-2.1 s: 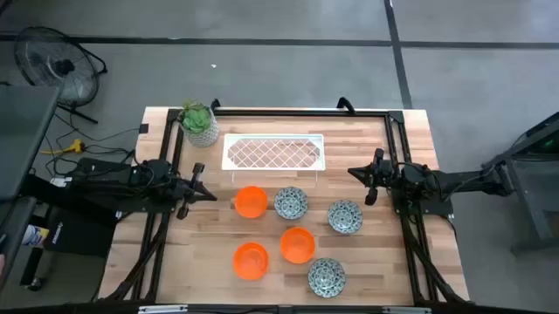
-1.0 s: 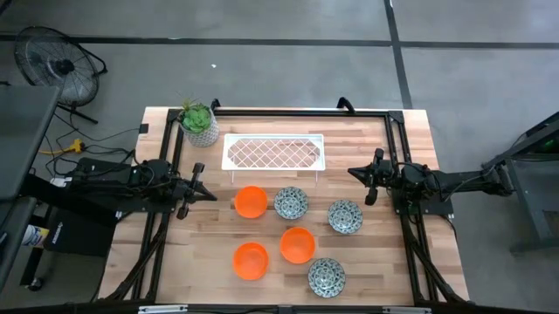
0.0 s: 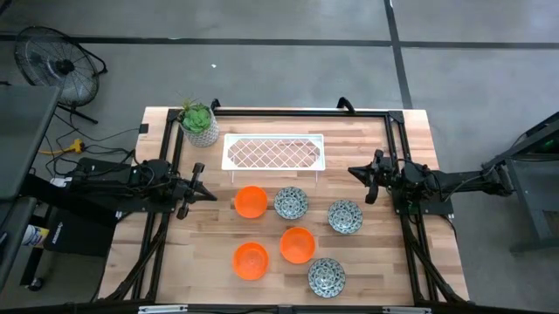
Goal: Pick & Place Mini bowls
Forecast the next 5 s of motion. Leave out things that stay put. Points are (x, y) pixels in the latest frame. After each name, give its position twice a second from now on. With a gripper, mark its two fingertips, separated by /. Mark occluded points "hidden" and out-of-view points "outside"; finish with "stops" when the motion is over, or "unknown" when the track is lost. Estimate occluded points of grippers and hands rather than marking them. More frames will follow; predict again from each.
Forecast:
right gripper: (348, 170)/(348, 168) (348, 171)/(348, 170) (347, 176)/(347, 175) (349, 188)/(348, 185) (355, 198)/(353, 194) (355, 202)/(353, 195) (353, 204)/(352, 194) (350, 206)/(348, 195) (344, 209)/(342, 197) (342, 210)/(340, 199) (341, 208)/(340, 202)

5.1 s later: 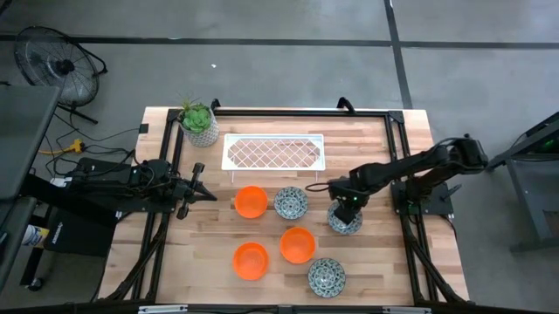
blue patterned bowl: (345, 216) (344, 217) (342, 208) (332, 185) (315, 164) (303, 152) (300, 148) (298, 148) stops
right gripper: (341, 208)/(341, 203) (344, 207)/(343, 203) (344, 198)/(344, 193) (337, 175)/(338, 171) (322, 155)/(324, 151) (310, 144)/(312, 141) (307, 140)/(308, 137) (305, 140)/(307, 136) (303, 140)/(306, 135) (304, 140)/(309, 131) (312, 142)/(317, 133)

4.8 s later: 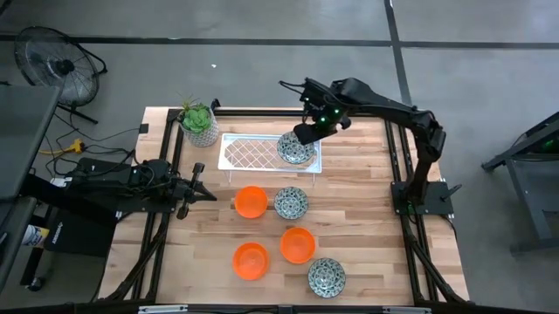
right gripper: (306, 138)/(311, 129) (323, 149)/(327, 140) (330, 171)/(333, 161) (340, 203)/(339, 193) (354, 247)/(347, 239) (354, 275)/(345, 267) (342, 290)/(334, 282) (339, 293)/(331, 284) (339, 293)/(331, 284) (337, 292)/(332, 285) (335, 290)/(332, 286)

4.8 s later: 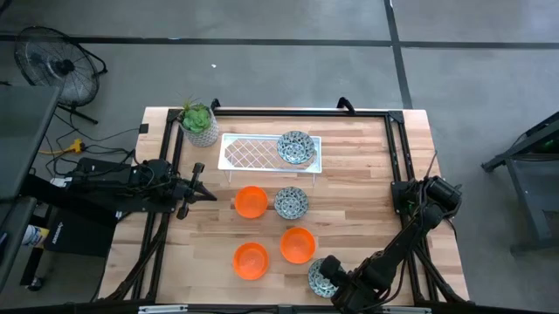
blue patterned bowl: (327, 277) (326, 276) (325, 275) (326, 272) (330, 265) (334, 256) (336, 236) (341, 216) (331, 189) (312, 153) (305, 147)
right gripper: (335, 290)/(333, 287) (334, 289)/(332, 286) (333, 288)/(331, 284) (334, 285)/(331, 281) (338, 278)/(335, 274) (341, 270)/(339, 266) (345, 249)/(342, 246) (351, 229)/(348, 226) (341, 201)/(339, 198) (322, 162)/(320, 160) (316, 155)/(314, 153)

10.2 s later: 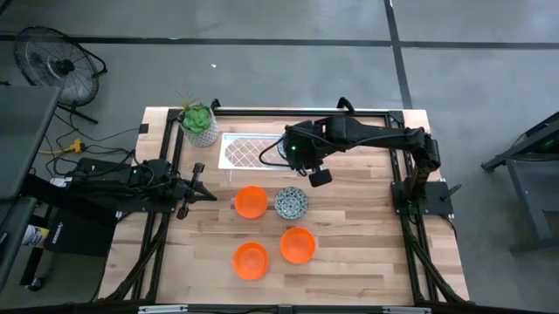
right gripper: (309, 155)/(302, 147) (309, 155)/(302, 147) (308, 155)/(301, 147) (308, 155)/(301, 147) (310, 156)/(303, 147) (311, 164)/(305, 154) (310, 182)/(306, 172) (308, 199)/(306, 188) (299, 201)/(299, 189) (295, 201)/(296, 190) (293, 196)/(294, 187)

